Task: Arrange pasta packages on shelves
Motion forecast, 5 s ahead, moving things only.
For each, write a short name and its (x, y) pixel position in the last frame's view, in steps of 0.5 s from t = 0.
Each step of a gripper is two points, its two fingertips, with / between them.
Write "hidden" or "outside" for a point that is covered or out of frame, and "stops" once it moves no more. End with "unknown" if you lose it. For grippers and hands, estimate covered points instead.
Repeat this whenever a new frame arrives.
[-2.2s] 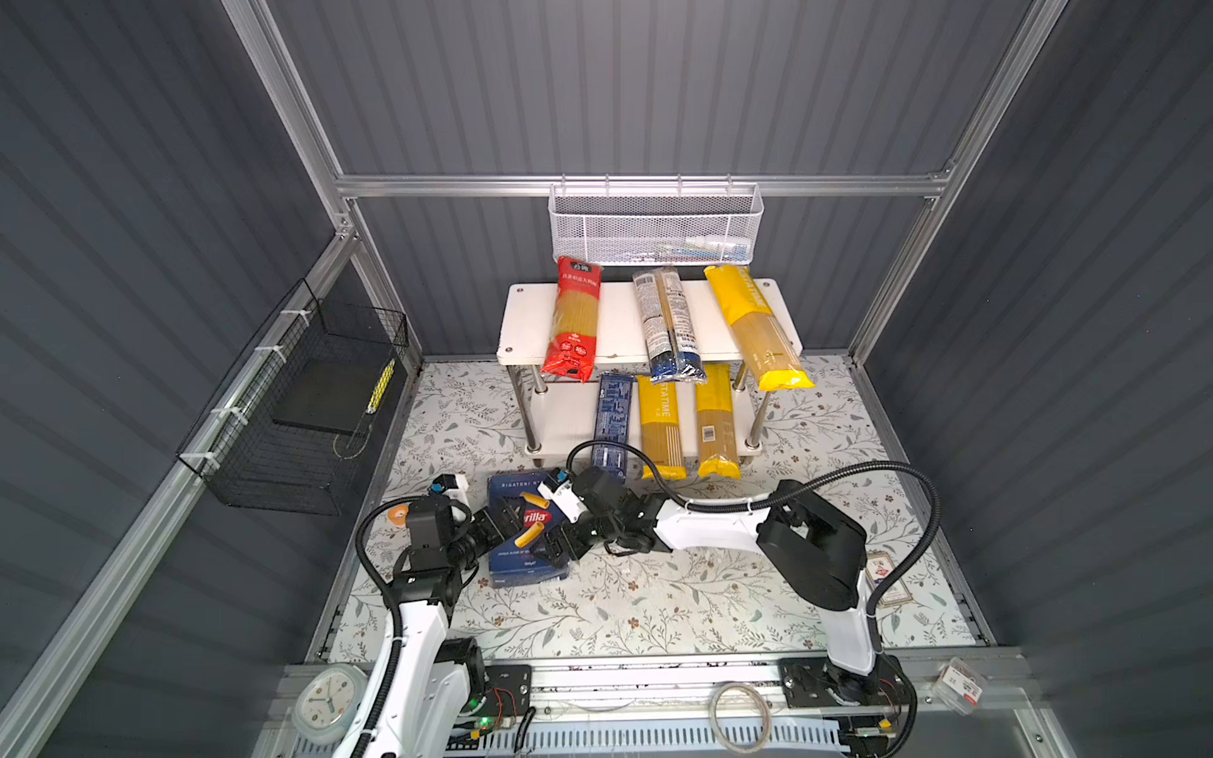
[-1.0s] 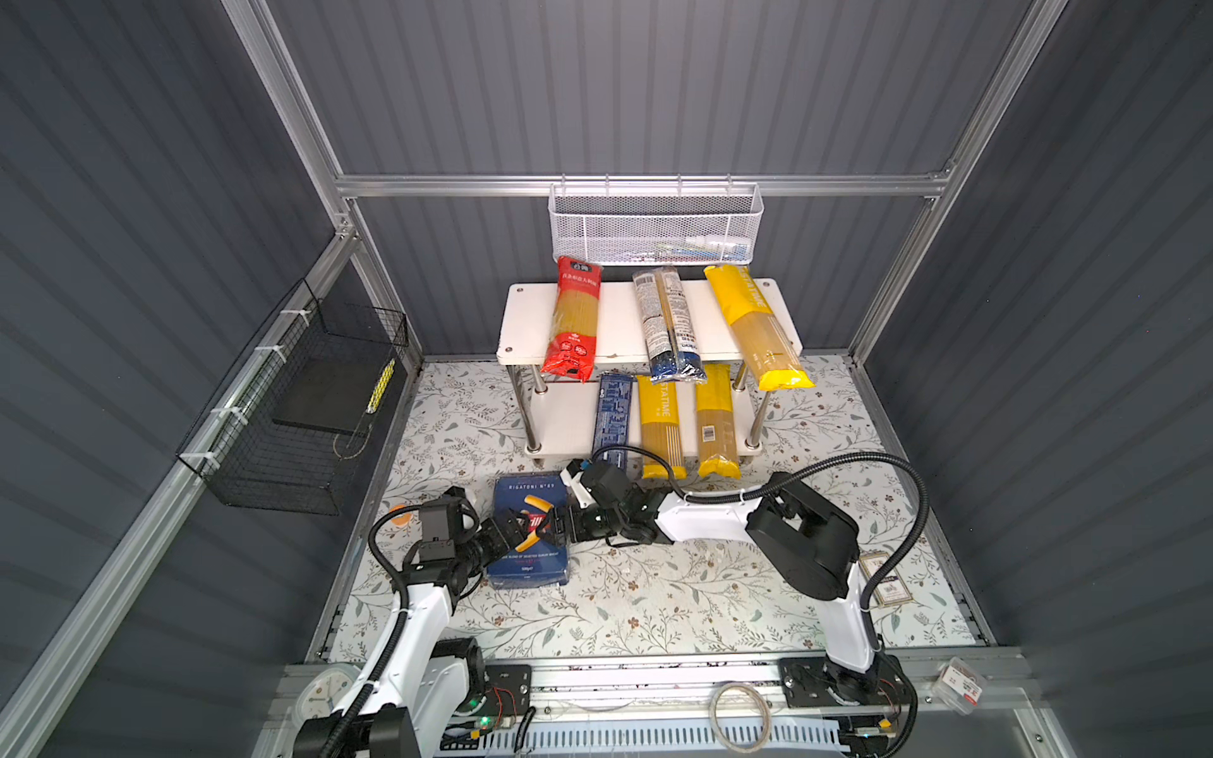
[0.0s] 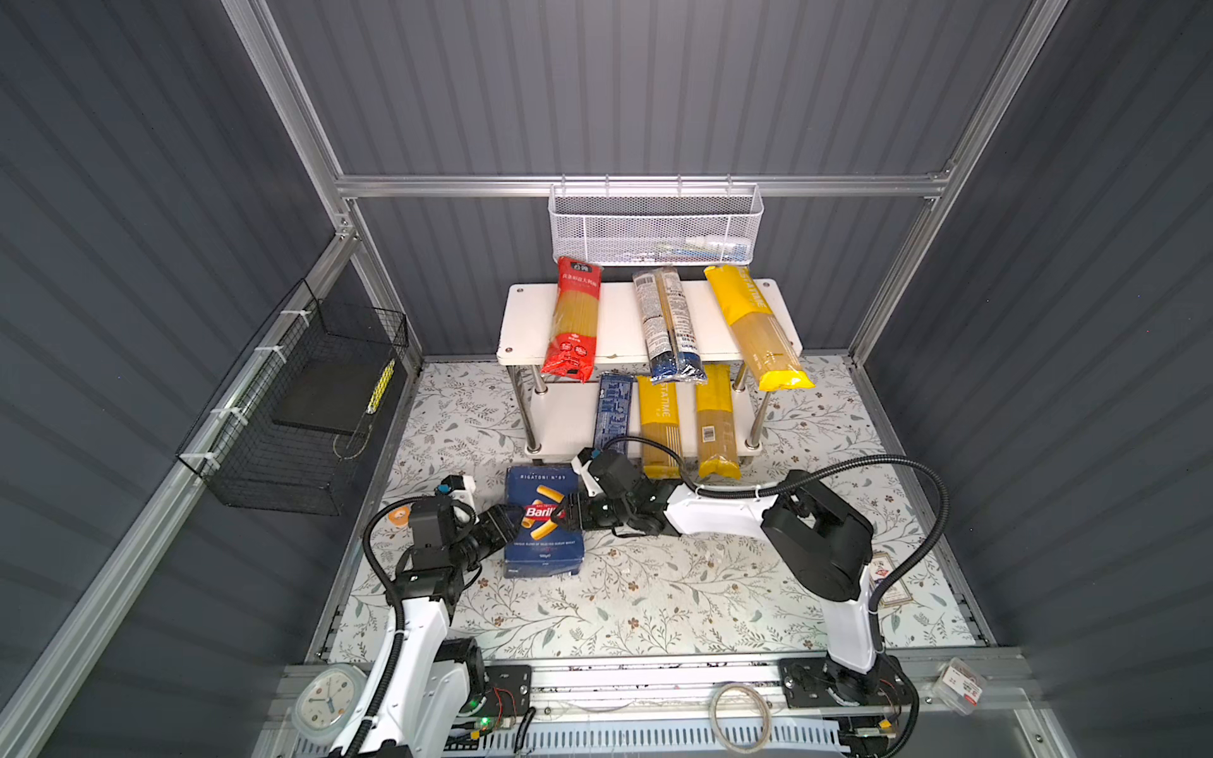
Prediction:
left gripper: (521, 525)/(512, 506) (537, 525)/(528, 504) (538, 520)/(528, 499) (542, 526)/(532, 505) (551, 519)/(540, 499) (555, 511)/(544, 493) (555, 514)/(545, 495) (554, 515)/(544, 495) (547, 512)/(538, 493) (544, 507)/(536, 488) (545, 500)/(536, 481)

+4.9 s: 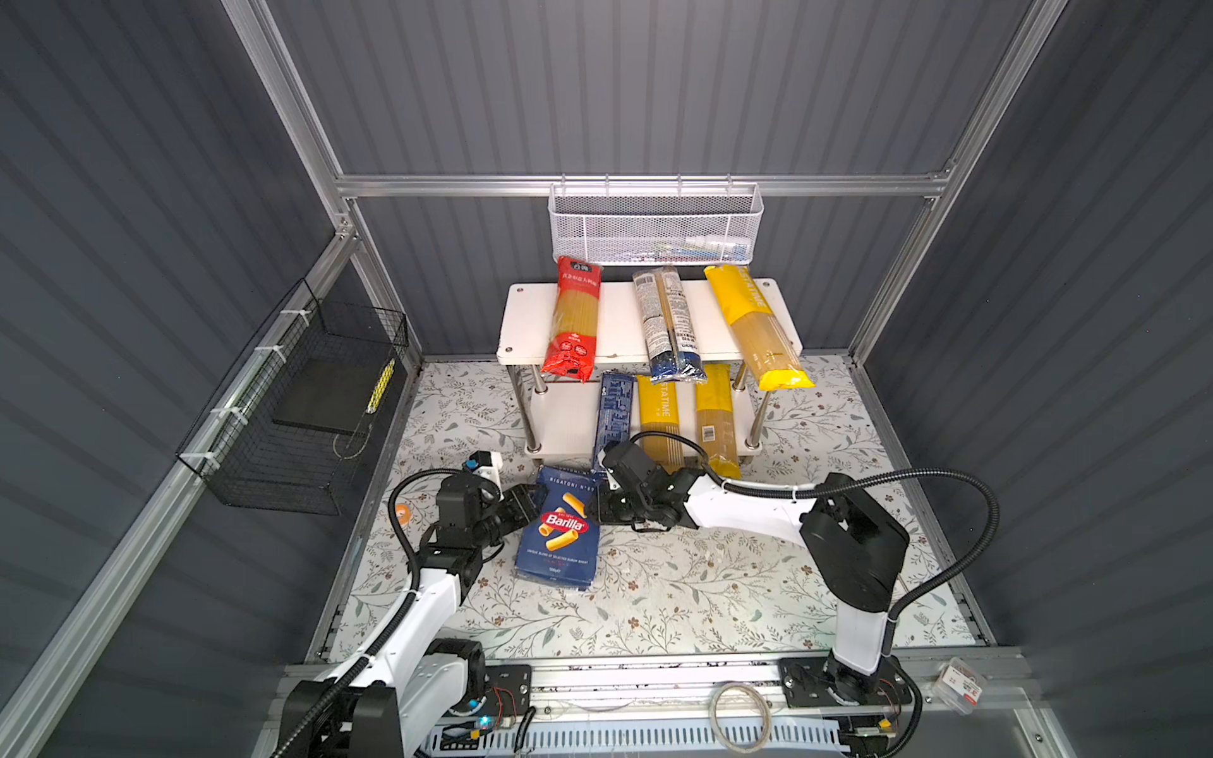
blue Barilla pasta box: (561, 525) (553, 504) (564, 488) (574, 472) (578, 462) (577, 456) (573, 451) (562, 474) stops
left gripper: (546, 504)/(536, 485) (542, 481)/(533, 462) (548, 476)/(538, 456) (553, 470)/(544, 450) (556, 460)/(547, 440) (558, 447)/(551, 428) (561, 429)/(555, 409) (570, 428)/(573, 407) (549, 467)/(544, 445) (531, 437)/(523, 414) (538, 418)/(531, 398)
right gripper: (593, 515)/(591, 493) (586, 506)/(584, 483) (592, 484)/(589, 462) (598, 462)/(595, 441) (599, 448)/(596, 428) (595, 445)/(591, 424) (585, 445)/(581, 424) (578, 465)/(575, 444) (590, 519)/(576, 497) (577, 600)/(556, 580) (573, 599)/(549, 579)

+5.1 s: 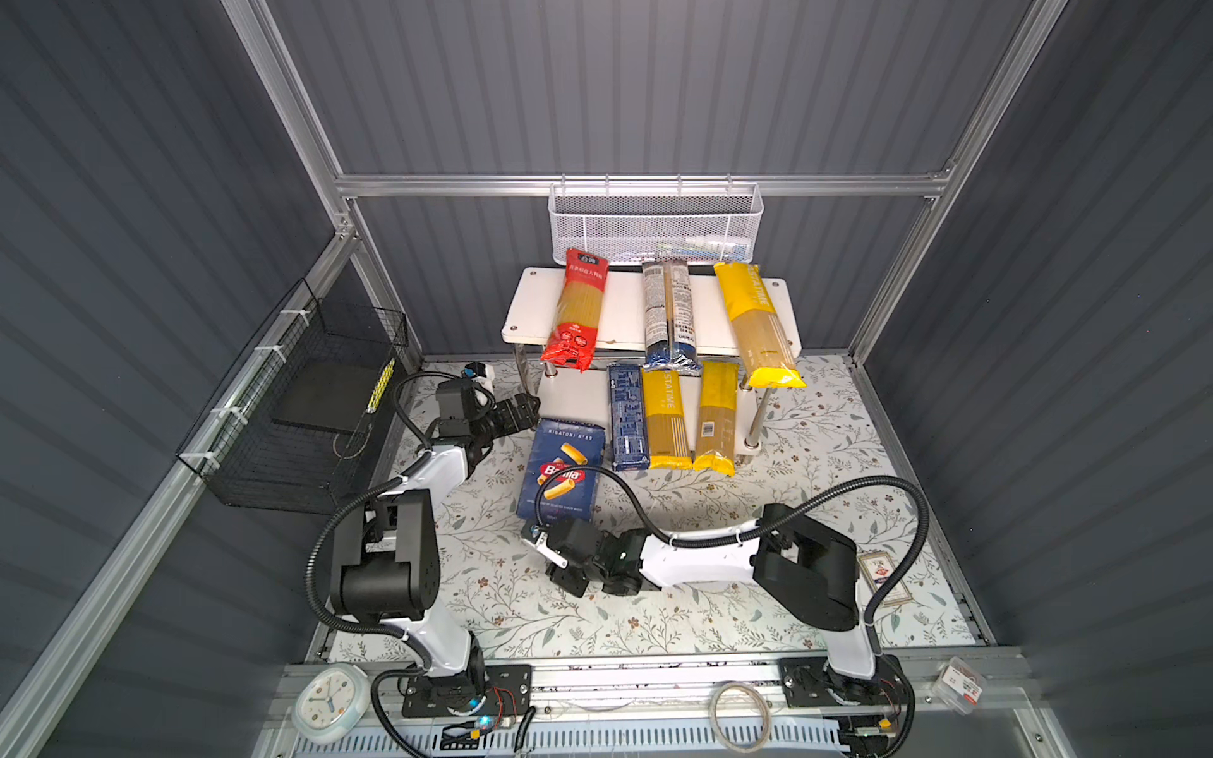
blue Barilla pasta box: (561, 472) (563, 472) (564, 470) (568, 457) (572, 435) (571, 420) (574, 405) stops
left gripper: (540, 415)/(534, 396) (550, 404)/(553, 383) (542, 401)/(554, 379) (536, 400)/(549, 378) (535, 400)/(546, 380) (530, 397)/(540, 376) (527, 399)/(535, 377) (522, 423)/(525, 399) (516, 455)/(513, 428) (506, 483)/(497, 457) (517, 491)/(512, 464)
right gripper: (572, 595)/(548, 574) (567, 593)/(542, 574) (563, 586)/(539, 567) (566, 567)/(545, 546) (568, 542)/(549, 521) (559, 518)/(541, 494) (561, 484)/(543, 460) (621, 487)/(610, 460) (703, 501)/(701, 470) (792, 504)/(798, 476) (787, 485)/(794, 459)

